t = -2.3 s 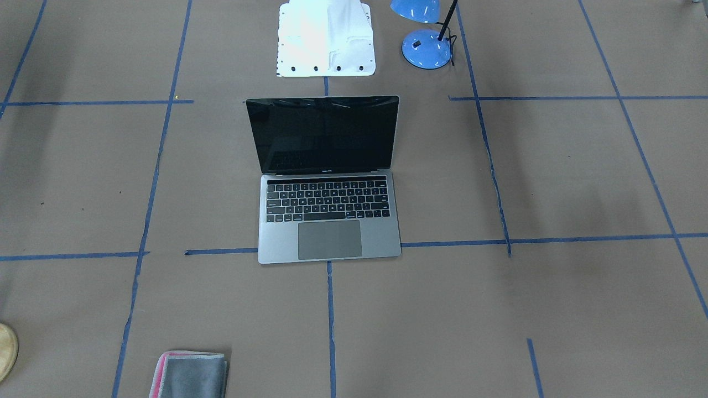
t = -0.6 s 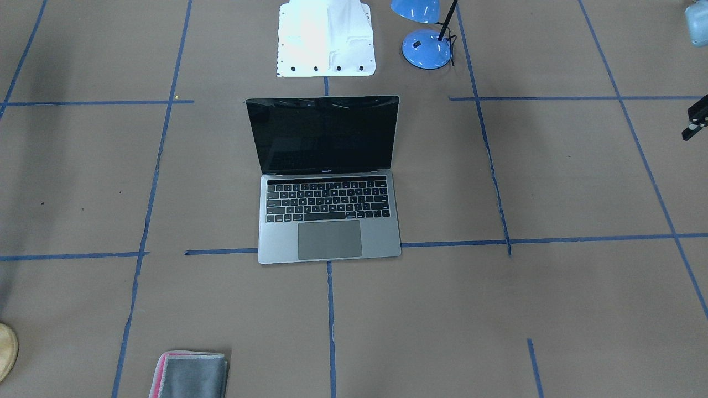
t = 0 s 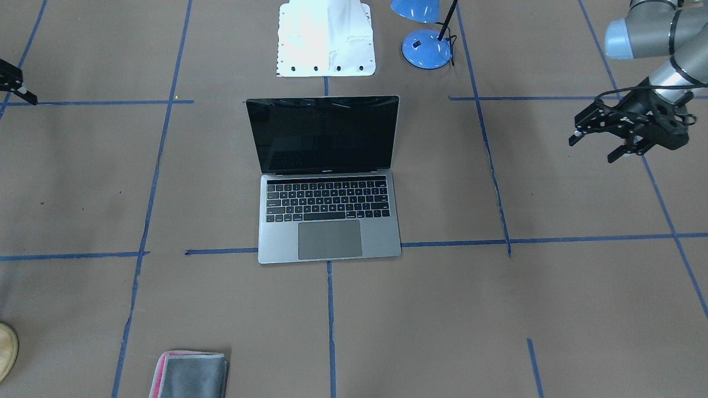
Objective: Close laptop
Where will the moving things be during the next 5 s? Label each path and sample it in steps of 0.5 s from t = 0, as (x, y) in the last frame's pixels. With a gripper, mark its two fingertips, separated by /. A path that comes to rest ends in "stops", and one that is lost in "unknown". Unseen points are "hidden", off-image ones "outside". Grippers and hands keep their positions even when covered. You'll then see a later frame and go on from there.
robot's left gripper: (610, 160)/(573, 144) (555, 147)/(524, 129) (502, 126)/(473, 108) (456, 114)/(431, 99) (409, 102)/(407, 100) (387, 96)/(387, 96) (377, 92)/(377, 91) (381, 95)/(380, 95) (386, 102)/(386, 102) (385, 107)/(385, 107) (386, 113)/(386, 113)
robot's right gripper: (34, 103)/outside (129, 96)/(97, 119) (196, 84)/(167, 105) (233, 76)/(214, 90) (250, 80)/(250, 80) (264, 85)/(264, 85) (255, 96)/(255, 96) (254, 100)/(254, 100) (255, 100)/(255, 100) (253, 107)/(253, 107) (258, 114)/(258, 114)

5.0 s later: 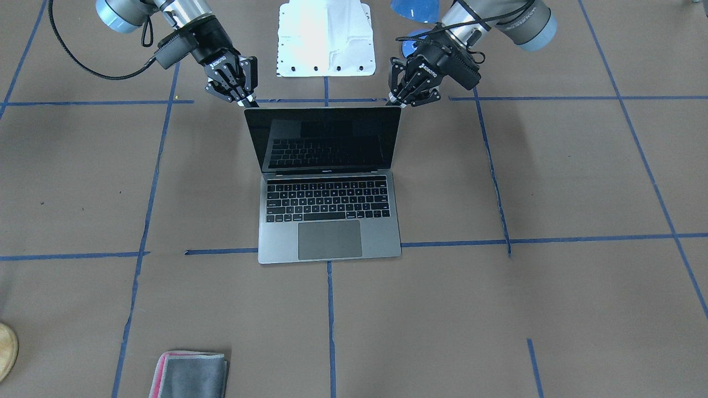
silver laptop: (326, 184) (326, 189) (327, 199) (327, 209) (328, 214) stops
robot's left gripper: (386, 113)/(386, 113) (388, 121)/(388, 121) (392, 136)/(392, 136) (397, 147)/(397, 147) (393, 162)/(393, 162) (388, 187)/(388, 187) (388, 211)/(388, 211) (388, 222)/(388, 222) (396, 220)/(383, 219) (429, 203)/(393, 201) (495, 170)/(453, 167)
robot's right gripper: (258, 113)/(258, 113) (256, 121)/(256, 121) (264, 140)/(264, 140) (261, 161)/(261, 161) (267, 177)/(267, 177) (269, 193)/(269, 193) (275, 217)/(275, 217) (278, 224)/(277, 224) (280, 221)/(258, 220) (272, 211)/(232, 211) (209, 181)/(163, 184)

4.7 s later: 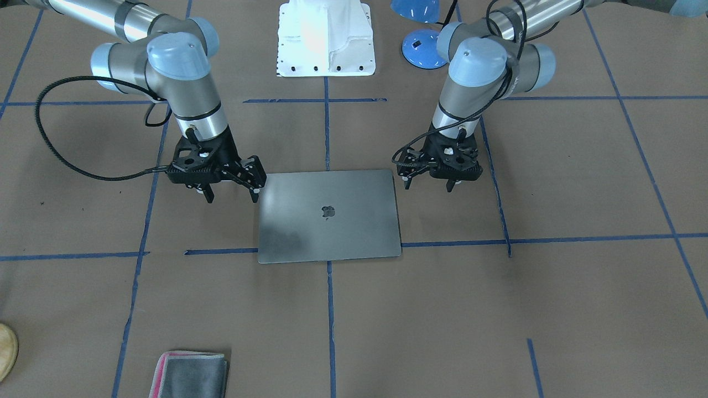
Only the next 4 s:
robot's left gripper: (445, 190)/(407, 188) (533, 166)/(490, 160) (678, 154)/(631, 144) outside outside stops
robot's right gripper: (257, 201)/(216, 202) (177, 175)/(129, 180) (35, 156)/outside outside outside stops

